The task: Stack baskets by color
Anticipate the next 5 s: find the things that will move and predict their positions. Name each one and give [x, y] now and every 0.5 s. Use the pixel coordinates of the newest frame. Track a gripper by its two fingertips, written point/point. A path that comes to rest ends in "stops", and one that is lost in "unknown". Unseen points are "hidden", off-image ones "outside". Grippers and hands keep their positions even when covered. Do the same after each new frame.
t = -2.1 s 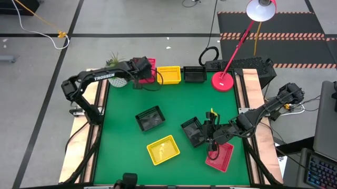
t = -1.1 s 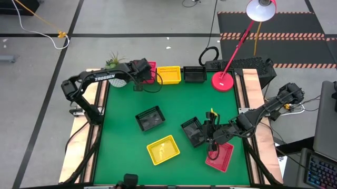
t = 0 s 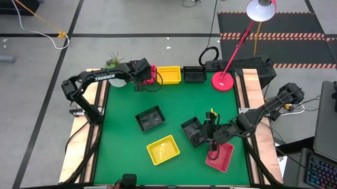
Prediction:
robot's left gripper: [142, 75]/[142, 78] [143, 73]/[144, 79] [143, 80]/[144, 82] [151, 101]/[151, 102] [149, 105]/[149, 106] [147, 113]/[147, 114] [148, 115]/[148, 116] stops
robot's right gripper: [196, 135]/[196, 129] [196, 135]/[196, 129] [196, 134]/[196, 128] [194, 134]/[194, 128] [192, 140]/[194, 134] [191, 139]/[194, 135] [187, 138]/[190, 134] [187, 138]/[190, 134] [188, 137]/[191, 135] stops

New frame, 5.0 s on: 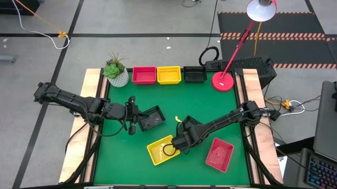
black basket: [192, 130] [192, 122] [193, 115] [194, 108] [196, 98] [197, 86] [197, 77] [196, 70] stops
robot's right gripper: [190, 137]/[190, 137] [190, 135]/[190, 134] [194, 122]/[194, 122] [198, 115]/[198, 115] [203, 104]/[203, 104] [204, 94]/[204, 94] [202, 83]/[202, 83] [200, 76]/[200, 76] [198, 72]/[198, 72] stops

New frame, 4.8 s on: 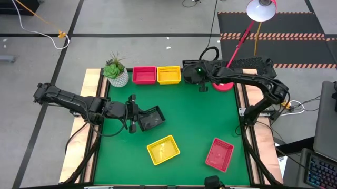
robot's right gripper: [196, 75]/[196, 75] [197, 75]/[197, 75] [196, 75]/[196, 75] [197, 75]/[197, 75] [197, 76]/[197, 75] [197, 76]/[197, 75] [196, 78]/[196, 73] [194, 78]/[195, 73] [199, 94]/[201, 88] [201, 111]/[202, 104] [204, 125]/[204, 119]

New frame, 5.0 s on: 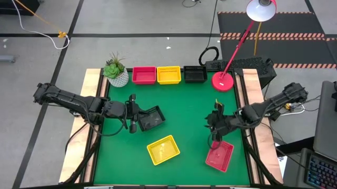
yellow basket: [163, 150] [163, 150] [163, 150] [163, 150] [163, 150] [163, 150] [163, 150] [161, 145] [161, 144] [160, 141] [160, 141]
robot's left gripper: [150, 114]/[150, 115] [150, 114]/[150, 115] [150, 114]/[150, 115] [151, 114]/[151, 115] [156, 122]/[156, 126] [157, 139]/[157, 145] [160, 140]/[161, 146] [165, 142]/[166, 148] [168, 148]/[169, 153] [168, 148]/[170, 154] [165, 148]/[166, 152]
robot's right gripper: [204, 125]/[204, 119] [204, 132]/[204, 126] [210, 143]/[208, 137] [218, 149]/[218, 144] [211, 143]/[211, 138] stops

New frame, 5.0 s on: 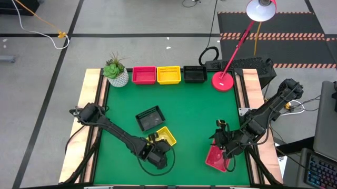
yellow basket: [160, 141] [162, 141] [167, 137] [175, 116] [178, 87] [175, 70] [170, 64] [169, 67] [169, 69] [168, 70] [169, 74]
robot's left gripper: [165, 148]/[166, 152] [165, 151]/[165, 151] [167, 149]/[167, 149] [173, 128]/[173, 128] [178, 97]/[178, 97] [175, 73]/[175, 73] [172, 72]/[172, 72] [170, 76]/[170, 77] stops

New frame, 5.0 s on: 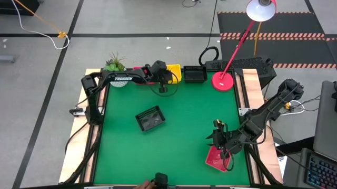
robot's left gripper: [171, 77]/[171, 79] [172, 74]/[173, 79] [161, 80]/[162, 83] [157, 79]/[157, 79] [160, 80]/[160, 81] [172, 83]/[172, 86] [170, 80]/[169, 85] [169, 83]/[169, 84] [169, 79]/[169, 81] [169, 78]/[170, 83] [169, 79]/[170, 86]

